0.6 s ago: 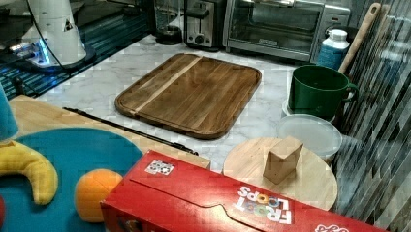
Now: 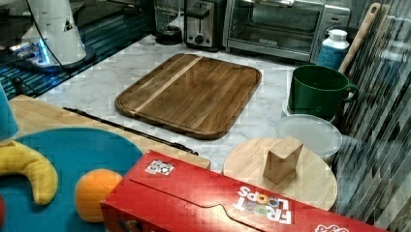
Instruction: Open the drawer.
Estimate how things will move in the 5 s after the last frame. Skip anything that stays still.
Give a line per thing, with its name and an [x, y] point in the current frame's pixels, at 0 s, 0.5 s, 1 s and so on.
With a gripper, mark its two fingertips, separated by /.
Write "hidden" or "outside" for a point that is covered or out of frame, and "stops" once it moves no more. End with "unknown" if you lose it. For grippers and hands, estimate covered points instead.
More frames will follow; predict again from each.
wooden drawer with black handle: [82, 174] [82, 174] [82, 174] [82, 174] [82, 174] [82, 174] [82, 174] [82, 174] [82, 174] [82, 174] [101, 159]
robot gripper: outside outside [161, 34]/[188, 27] [155, 60]/[183, 51] [150, 86]/[179, 74] [142, 103]/[172, 92] [133, 114]/[163, 106] [123, 125]/[155, 119] [118, 132]/[151, 127] [120, 133]/[154, 127] [143, 122]/[172, 115]

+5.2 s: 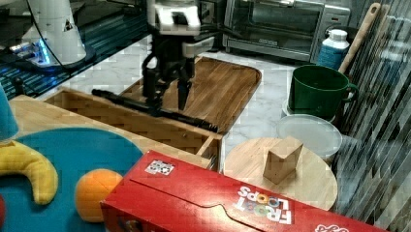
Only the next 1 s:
wooden drawer with black handle: [110, 151] [131, 132] [144, 120]
robot gripper: [154, 116]/[181, 110] [172, 99]/[193, 92] [181, 88]/[199, 81]

